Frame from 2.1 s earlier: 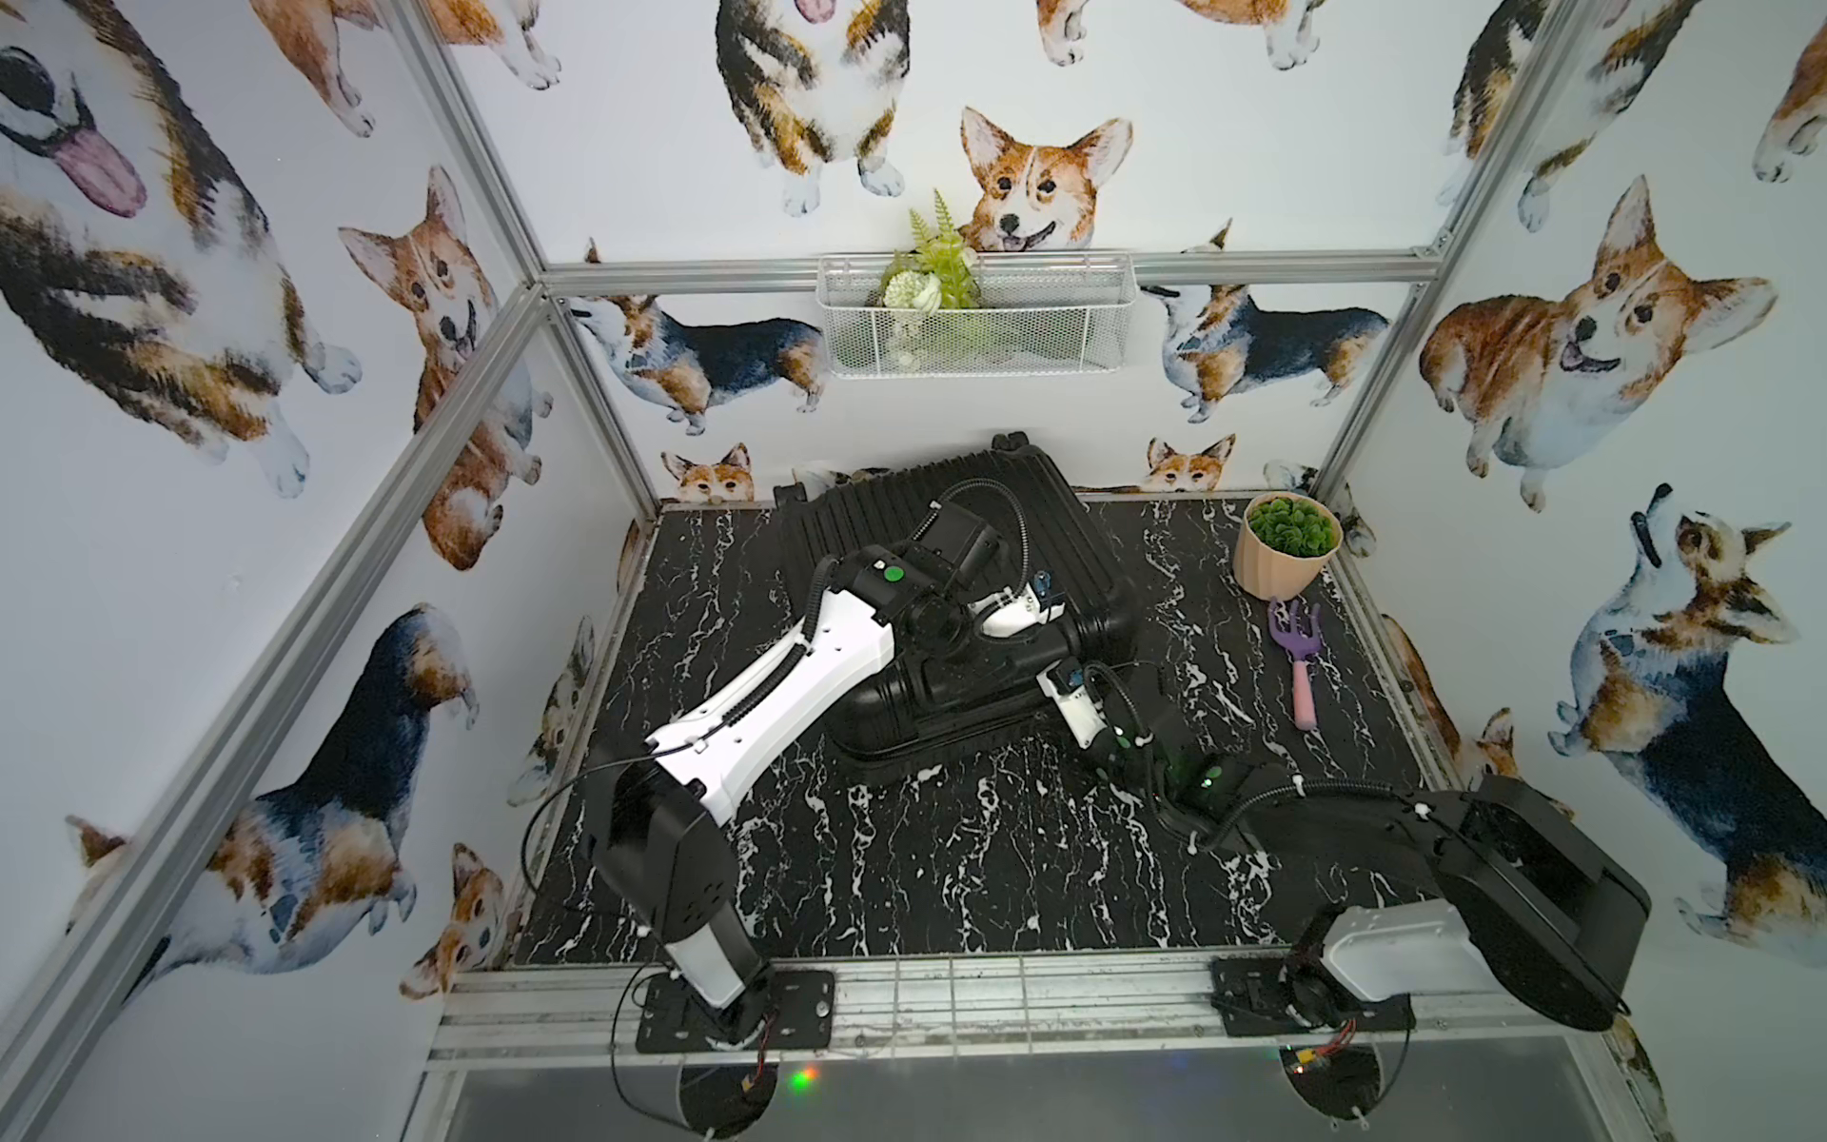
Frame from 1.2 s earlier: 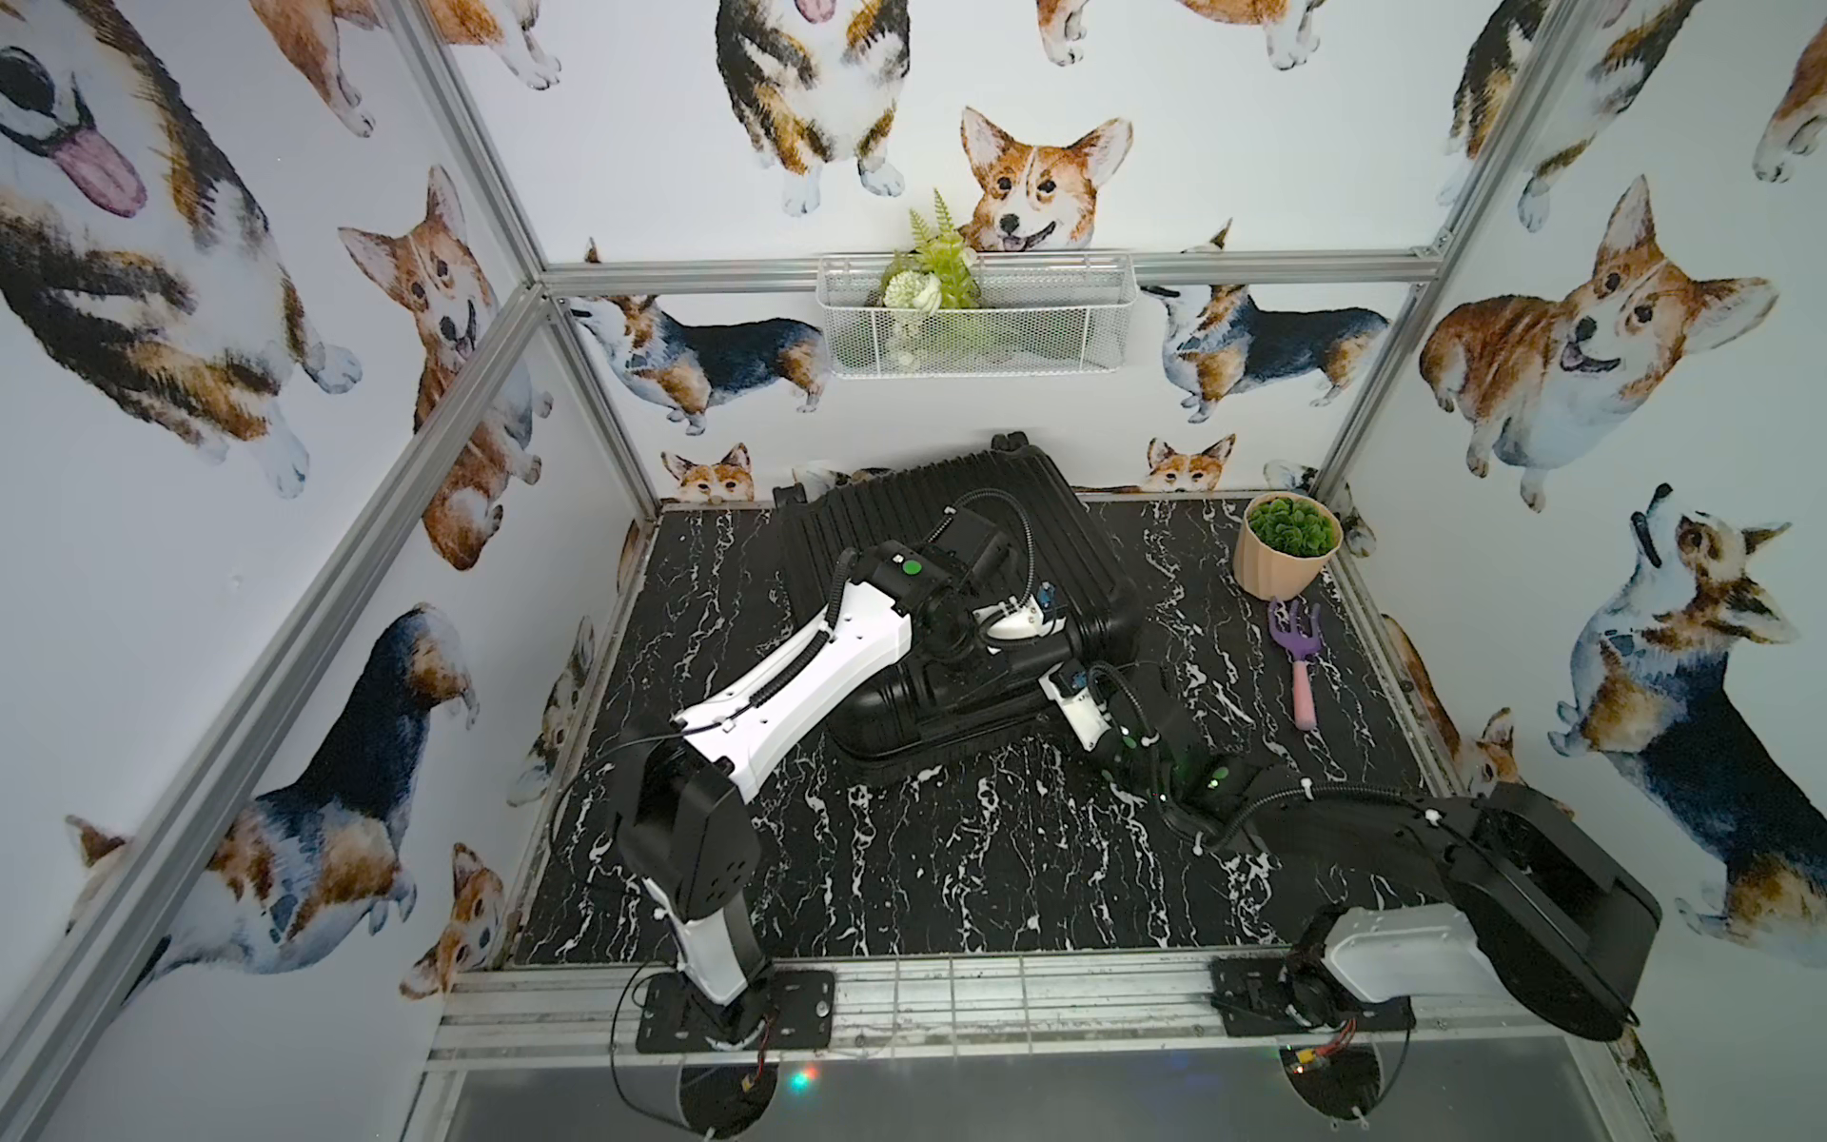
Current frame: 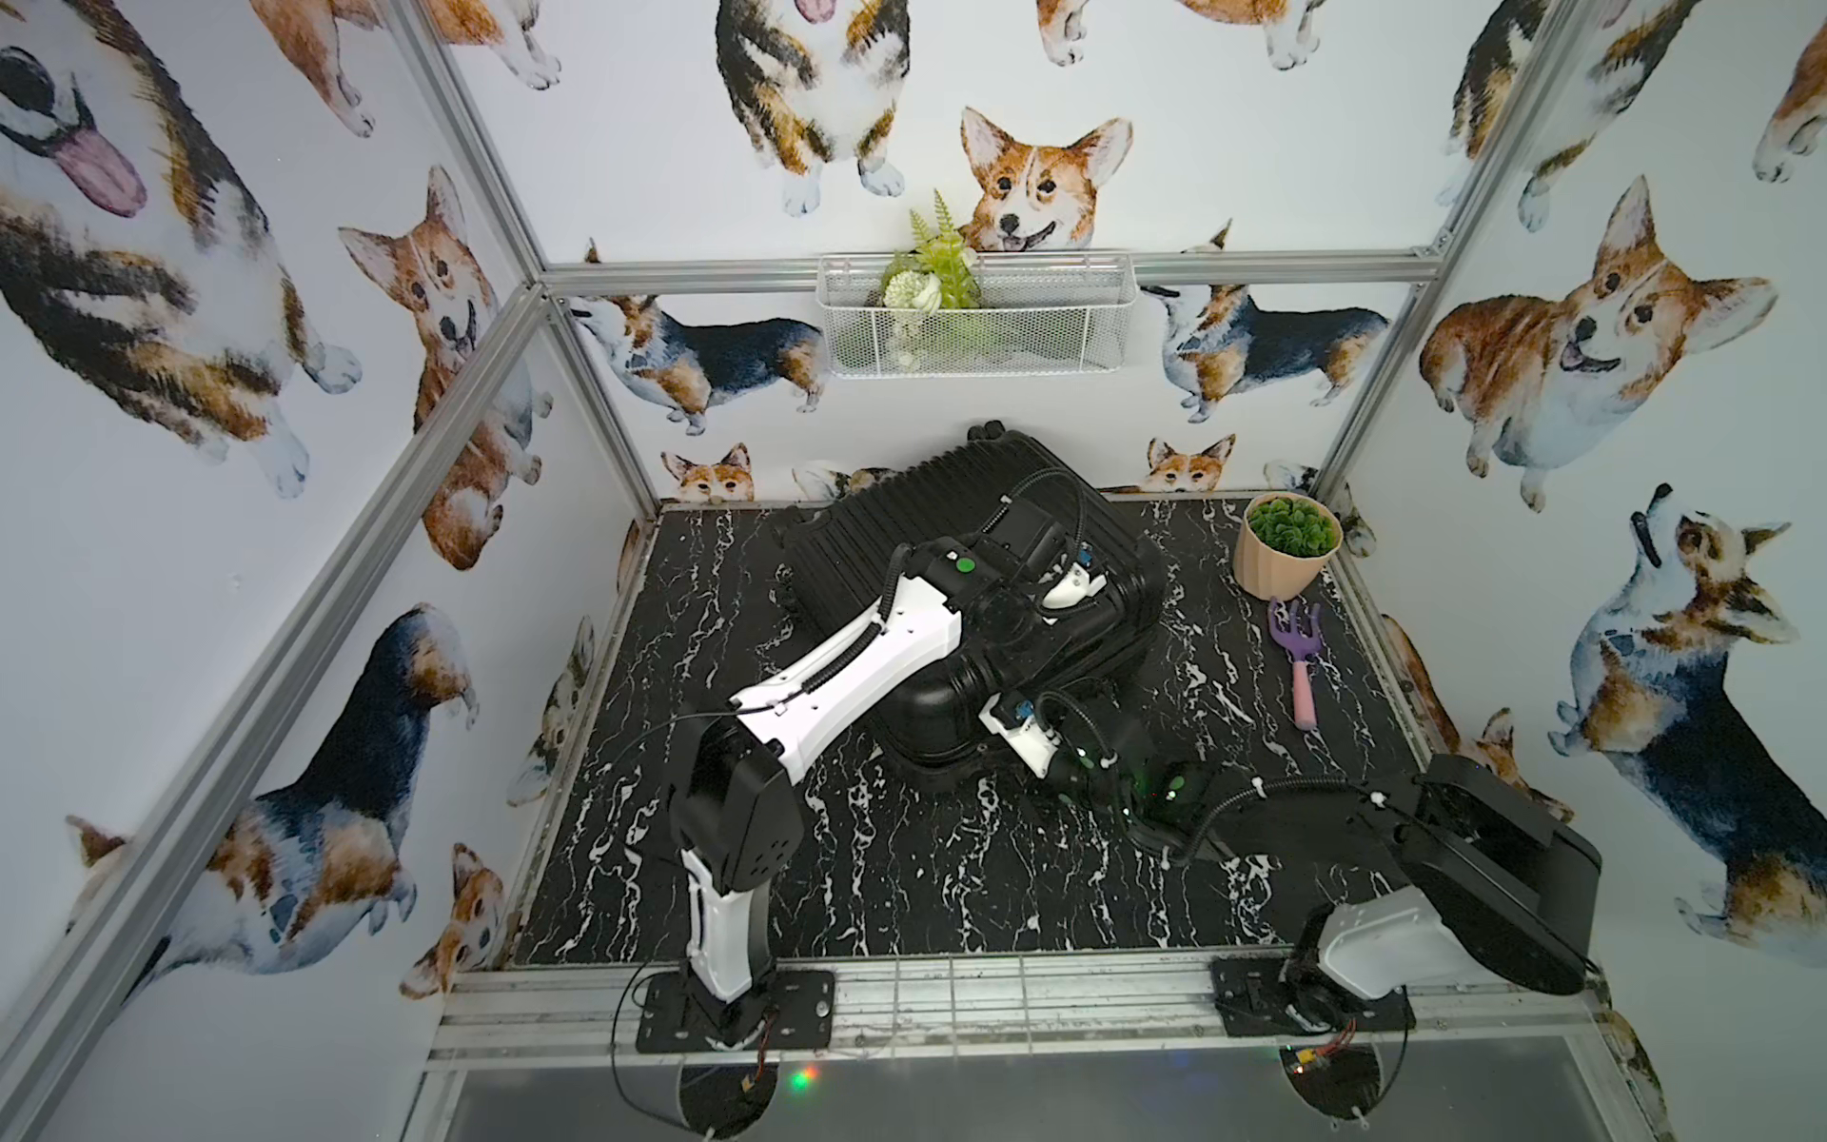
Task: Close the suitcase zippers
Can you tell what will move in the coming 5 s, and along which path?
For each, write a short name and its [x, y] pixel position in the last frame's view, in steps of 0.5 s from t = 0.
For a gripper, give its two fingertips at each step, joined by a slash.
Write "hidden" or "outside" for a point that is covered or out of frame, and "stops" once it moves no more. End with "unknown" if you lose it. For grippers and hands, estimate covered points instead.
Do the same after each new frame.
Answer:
left gripper: [1065, 625]/[1048, 642] [1073, 611]/[1056, 628] [1045, 574]/[1026, 591] [954, 554]/[931, 565] [825, 560]/[805, 577] [831, 554]/[814, 574] [842, 560]/[822, 577] [834, 576]/[814, 593] [817, 574]/[797, 591] [796, 605]/[776, 628] [806, 631]/[786, 652]
right gripper: [991, 751]/[982, 762] [968, 759]/[959, 771] [988, 759]/[980, 771] [1036, 745]/[1028, 757] [1076, 722]/[1065, 731] [1076, 722]/[1065, 731] [1085, 719]/[1073, 728] [1099, 716]/[1087, 725] stops

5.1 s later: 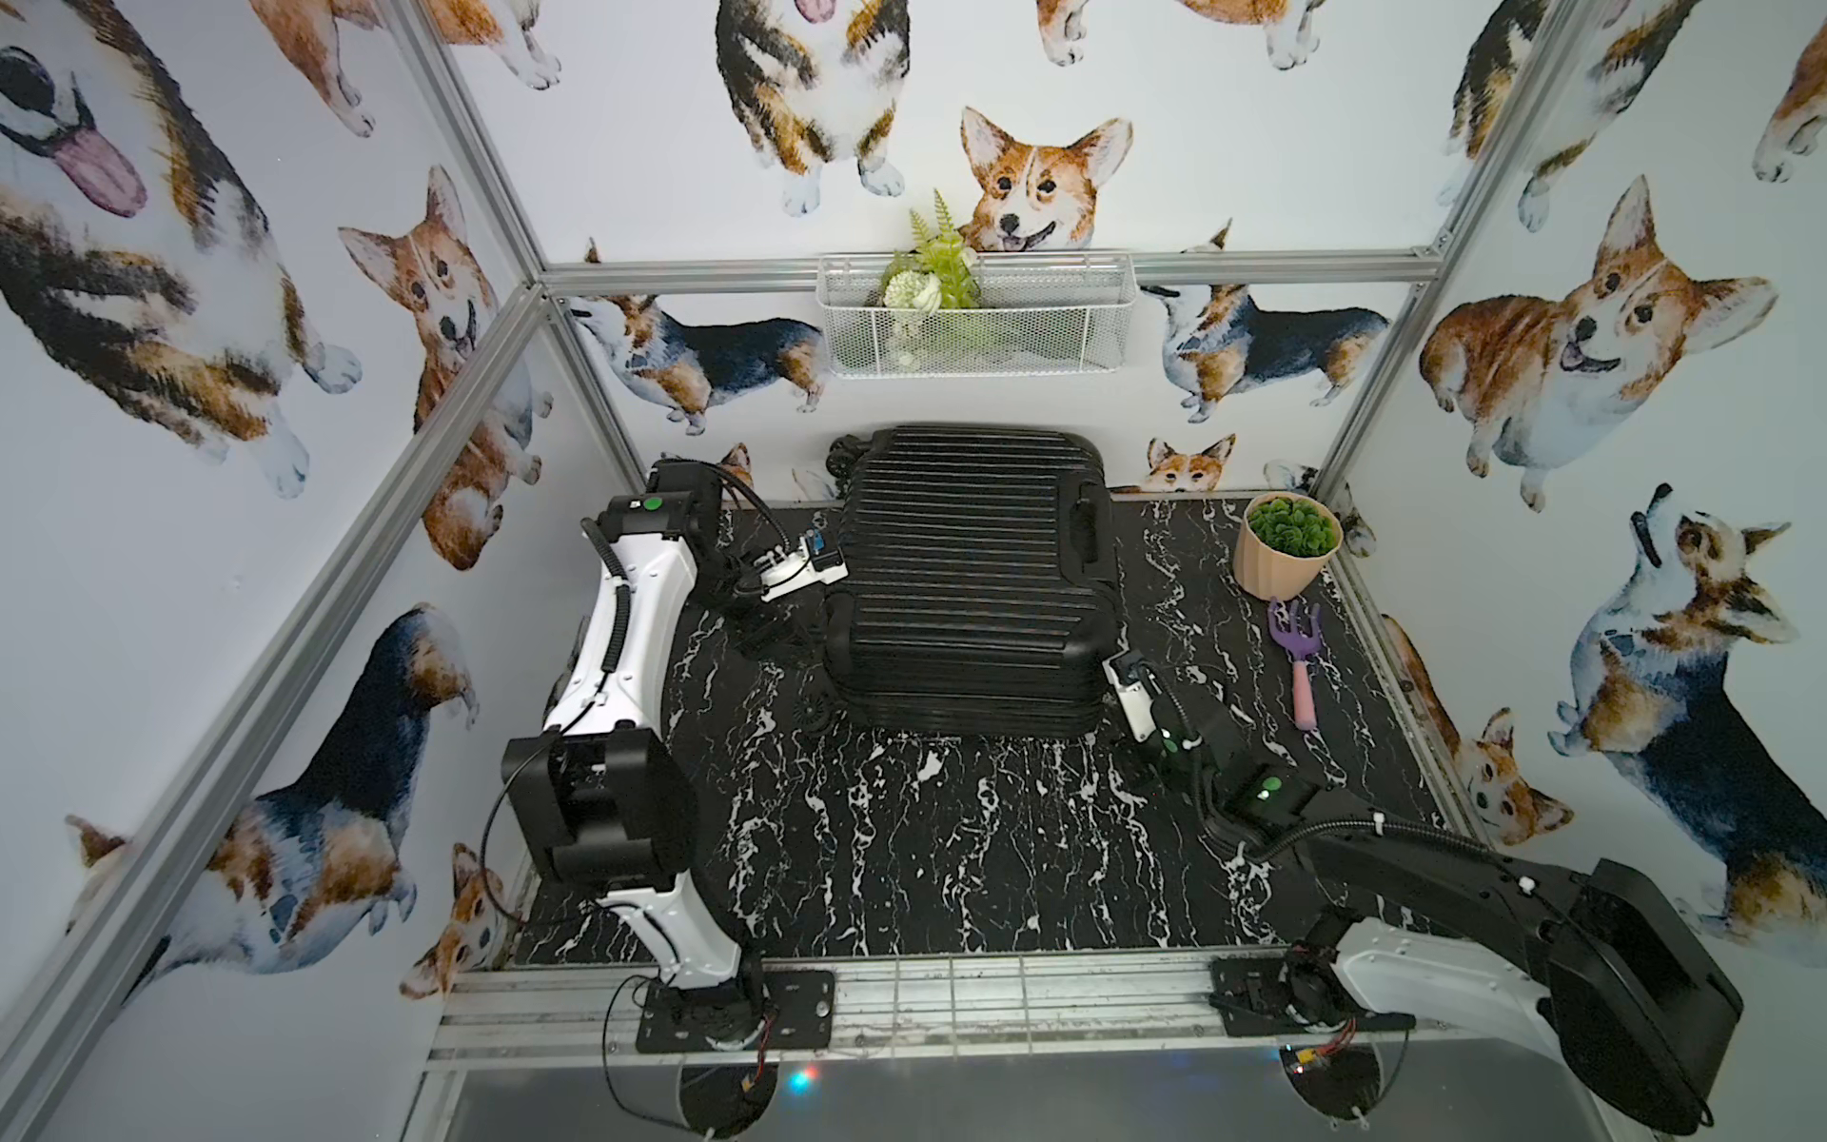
left gripper: [808, 637]/[788, 657] [815, 643]/[795, 662] [822, 649]/[802, 667] [830, 656]/[811, 673] [842, 668]/[824, 683] [851, 677]/[833, 691] stops

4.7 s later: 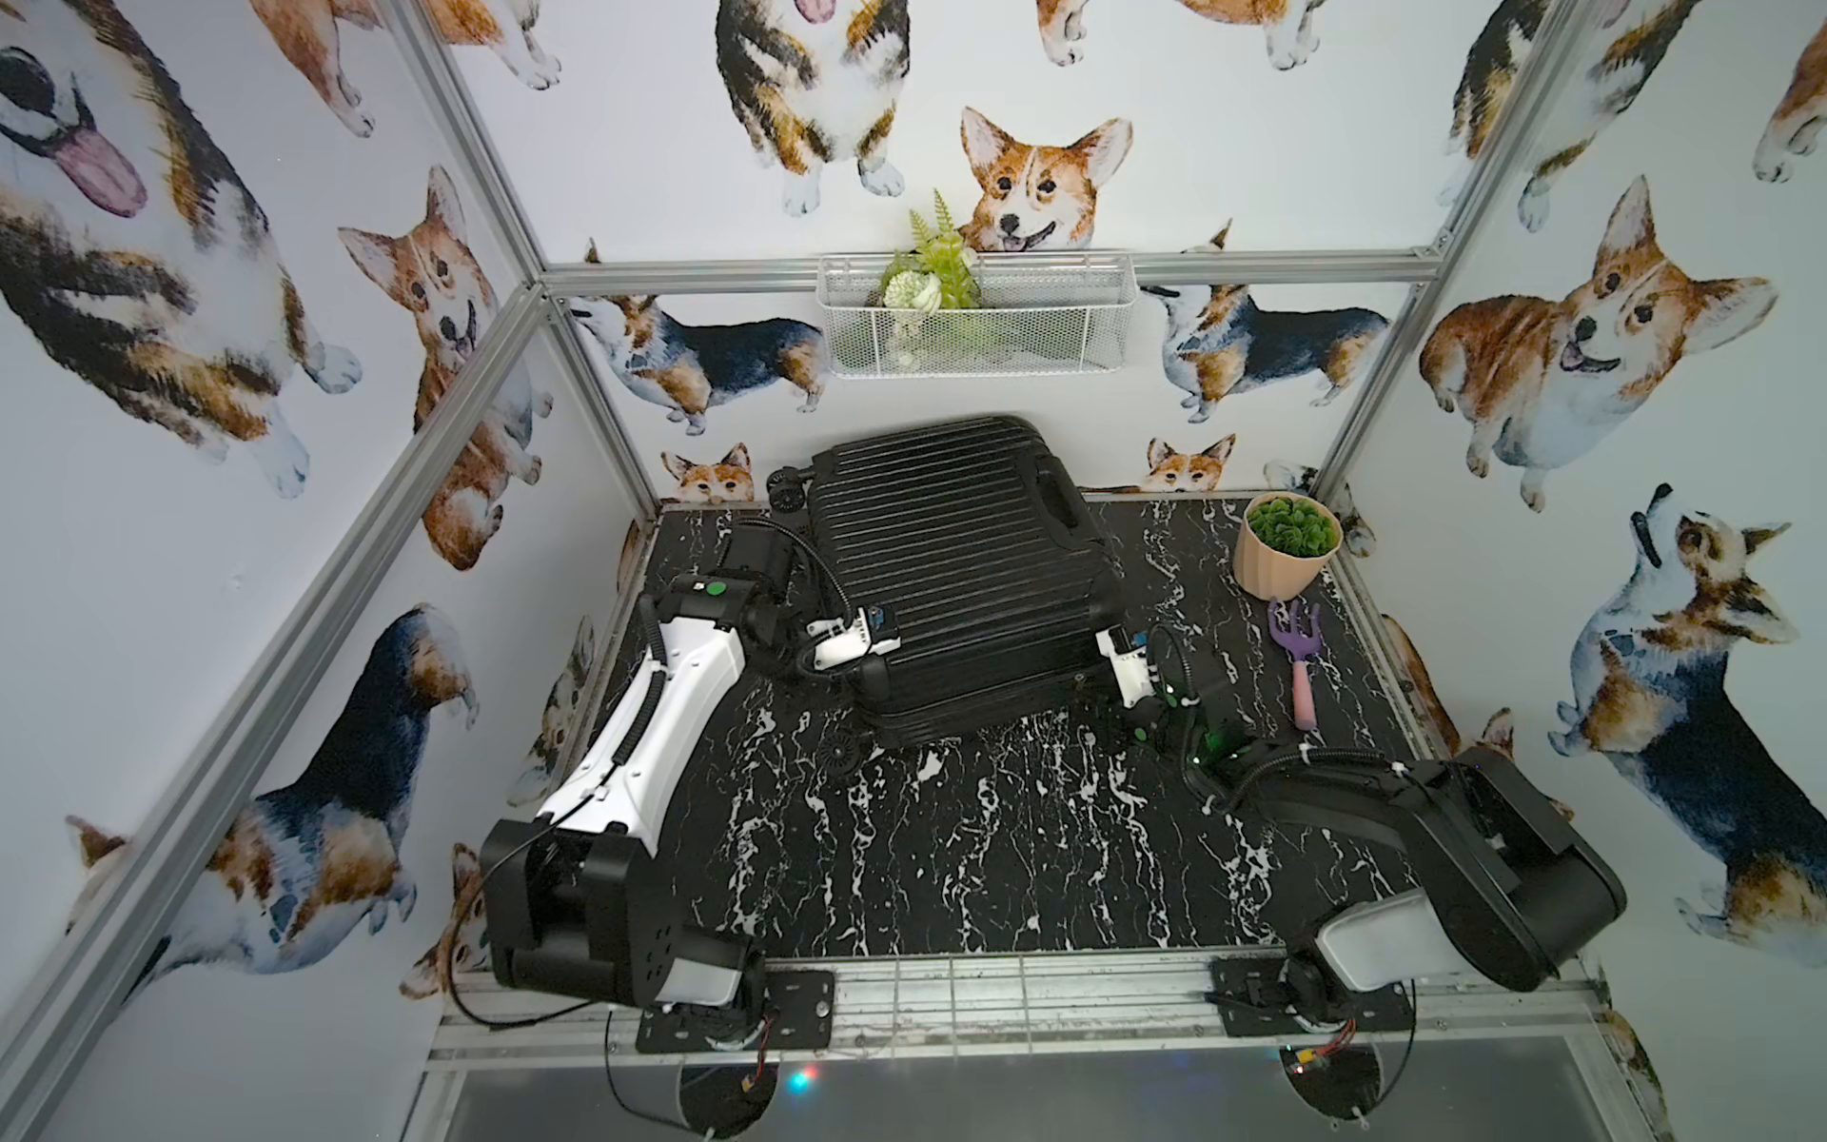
left gripper: [854, 682]/[836, 697] [854, 682]/[836, 697] [854, 685]/[836, 699] [862, 690]/[845, 704] [872, 694]/[854, 708] [885, 702]/[868, 716] [898, 712]/[880, 726] [906, 719]/[889, 733] [915, 719]/[898, 734] [939, 722]/[922, 739] [955, 728]/[938, 747]
right gripper: [1091, 691]/[1082, 702] [1093, 694]/[1085, 705] [1093, 702]/[1085, 714] [1084, 702]/[1076, 714] [1074, 703]/[1066, 714] [1045, 710]/[1036, 722] [1008, 726]/[999, 737] [967, 744]/[958, 756] [955, 750]/[946, 762] [979, 748]/[971, 759] [995, 744]/[987, 756]

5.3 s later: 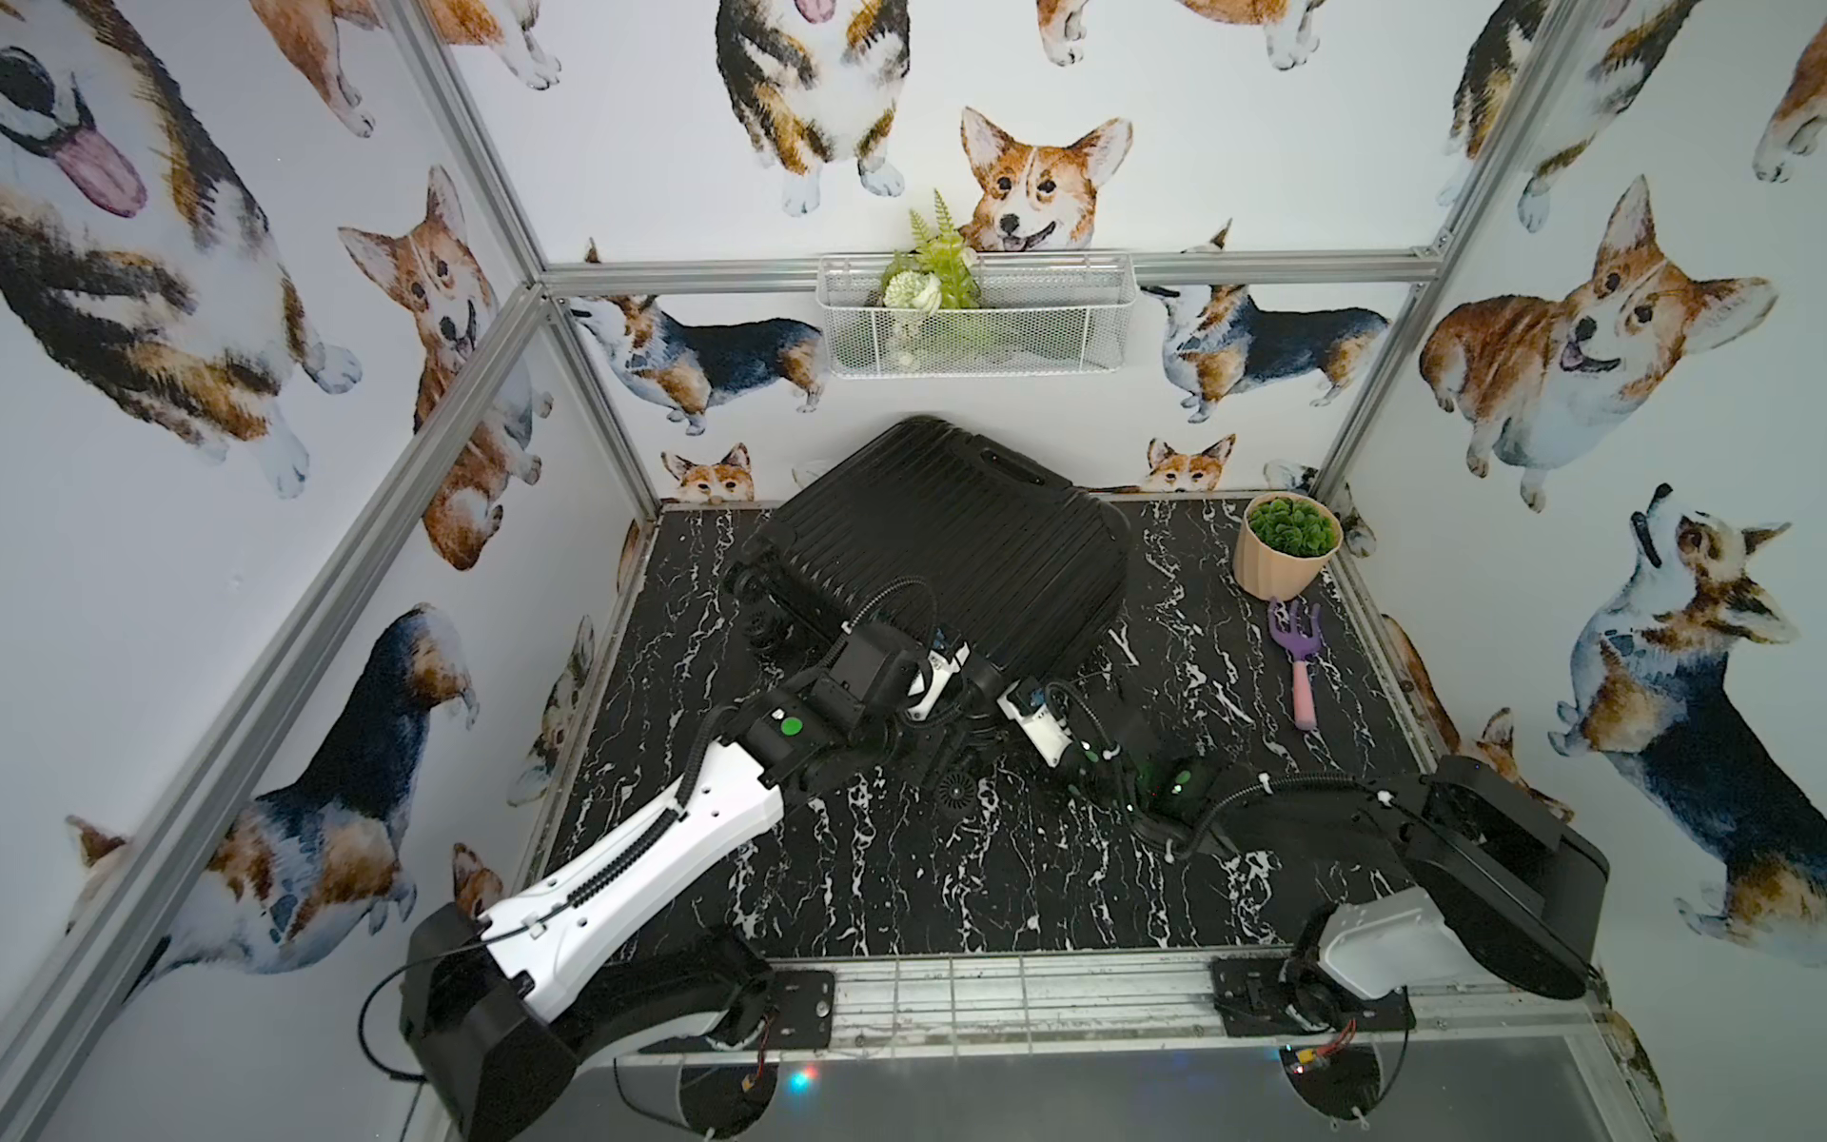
left gripper: [965, 731]/[948, 751] [974, 737]/[957, 760] [976, 739]/[962, 762] [973, 745]/[956, 768] [896, 677]/[885, 712] [827, 619]/[820, 663] [792, 601]/[782, 636] [773, 599]/[762, 627] [778, 620]/[769, 647] [783, 640]/[777, 666] [785, 657]/[779, 682]
right gripper: [1005, 742]/[996, 754] [1006, 742]/[997, 754] [1011, 742]/[1002, 754] [993, 751]/[985, 762] [1009, 743]/[1001, 754] [1022, 736]/[1013, 748] [1022, 735]/[1013, 746] [1030, 731]/[1021, 742] [1049, 724]/[1041, 735] [1069, 717]/[1060, 728] [1075, 717]/[1066, 729]

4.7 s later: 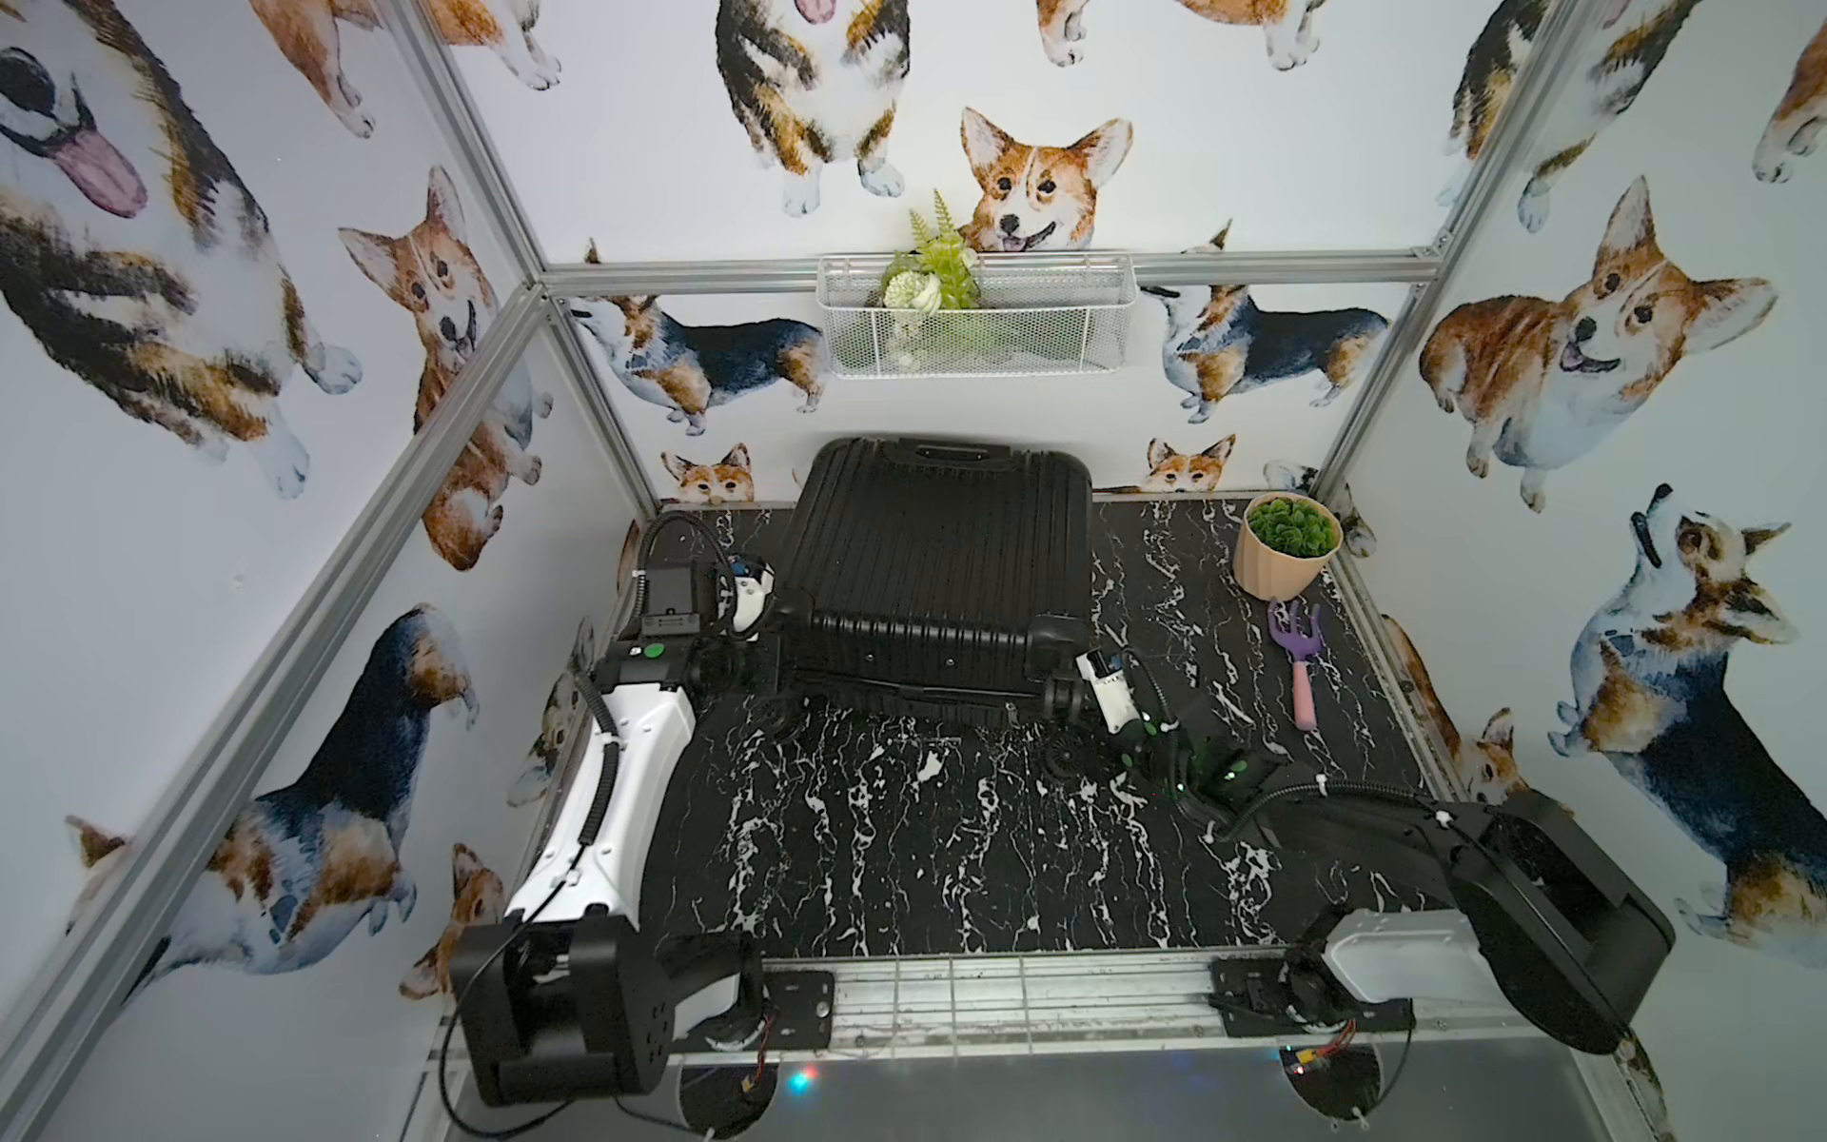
left gripper: [785, 648]/[779, 674] [785, 662]/[779, 688] [788, 665]/[782, 691] [791, 665]/[785, 691] [791, 665]/[785, 691] [788, 665]/[782, 691] [794, 671]/[785, 694] [791, 679]/[782, 702] [771, 677]/[768, 699] [771, 706]/[768, 727] [778, 714]/[775, 734]
right gripper: [1076, 714]/[1068, 725] [1073, 719]/[1065, 731] [1070, 719]/[1062, 731] [1068, 717]/[1059, 728] [1068, 717]/[1059, 728] [1062, 717]/[1054, 728] [1079, 719]/[1070, 731] [1093, 717]/[1085, 728] [1125, 711]/[1119, 725] [1213, 691]/[1205, 707] [1236, 693]/[1229, 710]

